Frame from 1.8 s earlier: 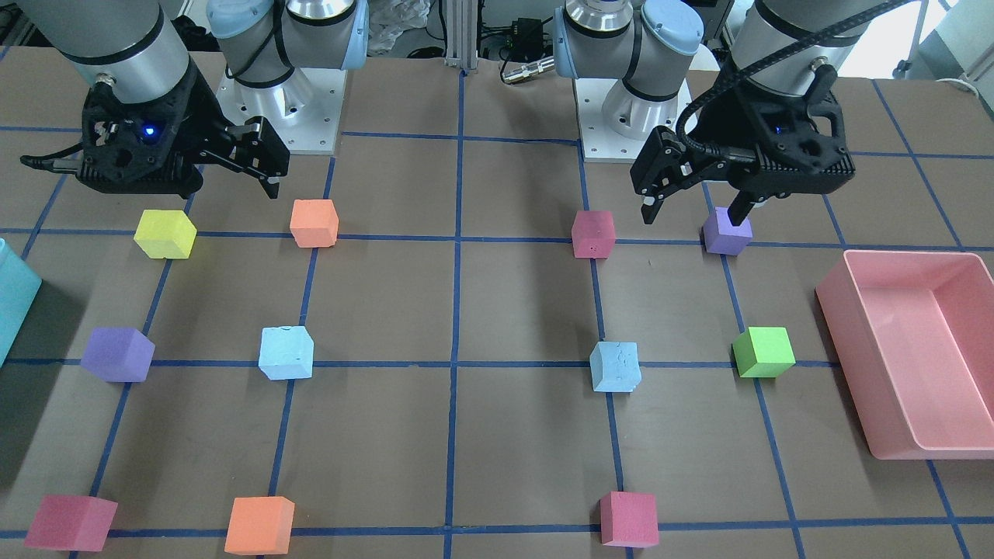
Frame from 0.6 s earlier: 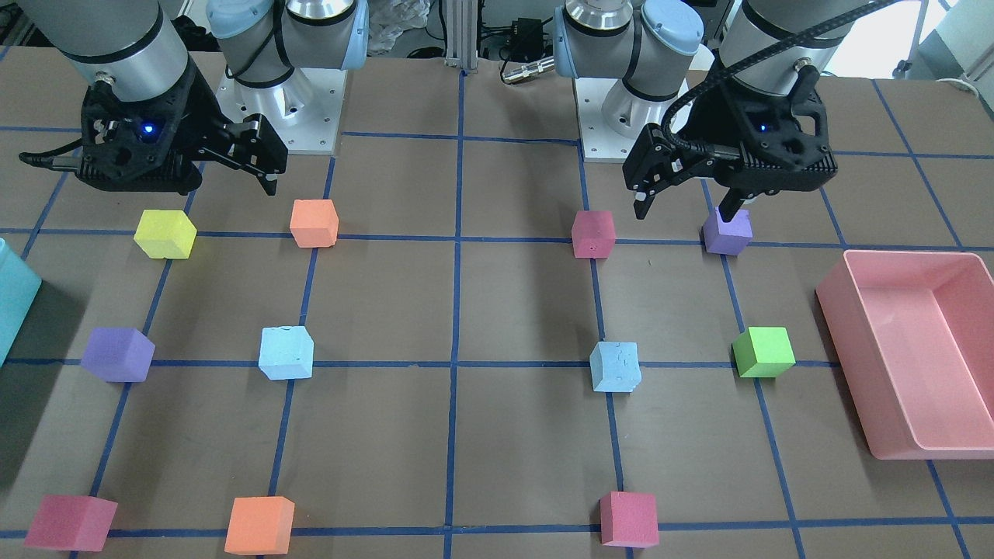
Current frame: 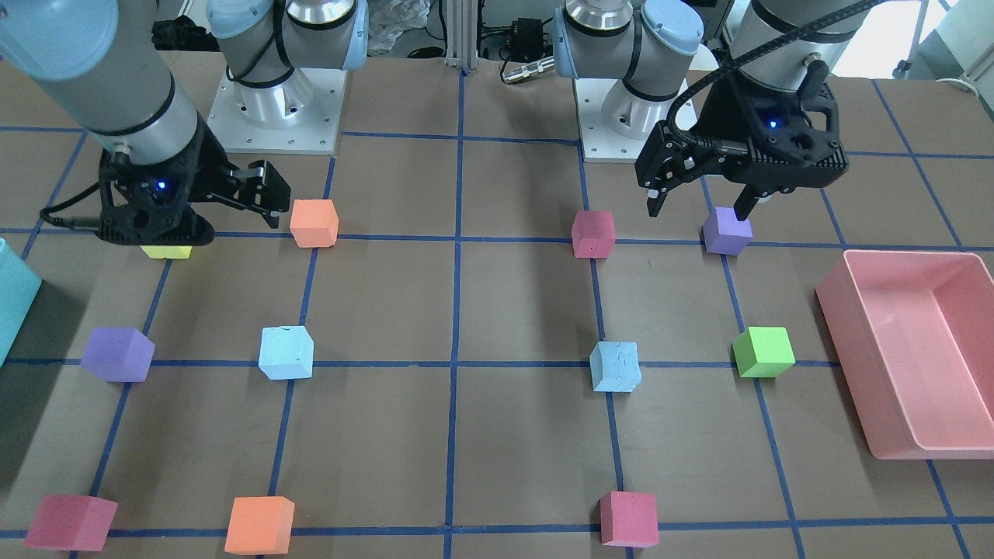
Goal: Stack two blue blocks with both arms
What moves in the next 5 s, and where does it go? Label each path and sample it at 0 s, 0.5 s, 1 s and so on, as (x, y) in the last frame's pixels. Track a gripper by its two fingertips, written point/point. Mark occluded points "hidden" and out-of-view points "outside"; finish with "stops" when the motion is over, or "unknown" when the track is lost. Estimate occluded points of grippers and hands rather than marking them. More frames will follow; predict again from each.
light blue block: (286, 353) (286, 353) (286, 353) (286, 353) (290, 350) (302, 345) (364, 328) (406, 322) (430, 322) (453, 323) (455, 323)
robot's left gripper: (733, 216)/(654, 212) (729, 223)/(651, 220) (705, 266)/(634, 263) (673, 324)/(610, 322) (657, 348)/(599, 347) (650, 360)/(594, 358) (645, 363)/(591, 362) (647, 369)/(592, 368) (644, 372)/(594, 371) (636, 374)/(600, 373) (635, 376)/(606, 376)
robot's right gripper: (274, 224)/(196, 224) (290, 308)/(219, 311) (304, 342)/(240, 345) (320, 332)/(262, 336) (319, 350)/(263, 355) (314, 349)/(278, 352) (388, 325)/(354, 324) (439, 318)/(405, 317) (463, 311)/(430, 311) (476, 312)/(444, 313) (474, 317)/(442, 318)

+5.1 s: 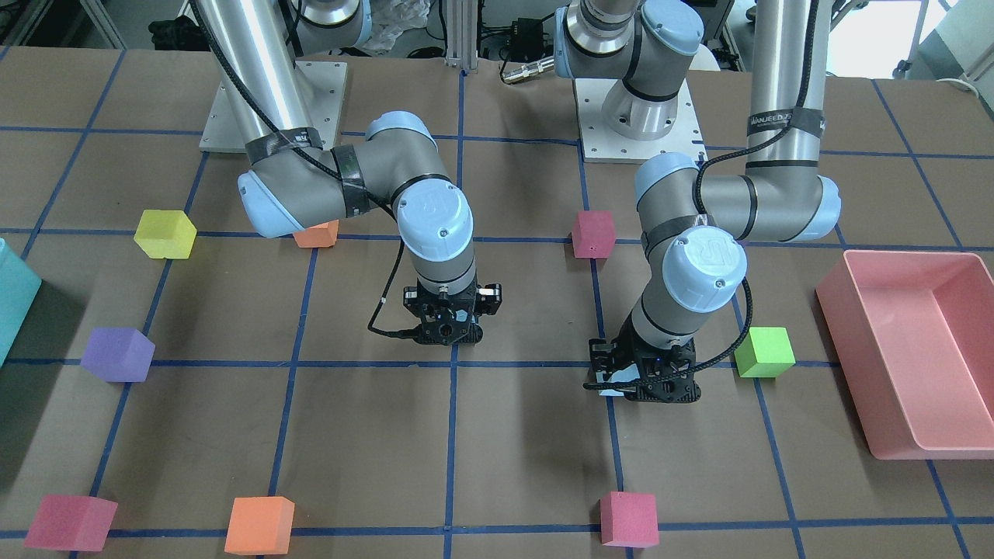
light blue block: (618, 370) (617, 372) (617, 375) (579, 365) hidden hidden hidden hidden hidden (455, 304) (455, 304)
robot's left gripper: (636, 377)/(607, 376) (636, 377)/(607, 376) (635, 381)/(605, 380) (609, 371)/(577, 370) (529, 343)/(496, 343) (482, 326)/(451, 327) (470, 315)/(439, 316) (473, 312)/(442, 314) (482, 310)/(428, 314) (516, 310)/(450, 310) (696, 269)/(620, 264)
robot's right gripper: (474, 318)/(442, 319) (474, 323)/(440, 324) (477, 326)/(421, 325) (400, 295)/(335, 291) (347, 228)/(276, 226) (317, 203)/(243, 205) (270, 198)/(191, 194) (257, 193)/(177, 188) (262, 184)/(183, 179) (276, 183)/(199, 181) (277, 180)/(201, 177)

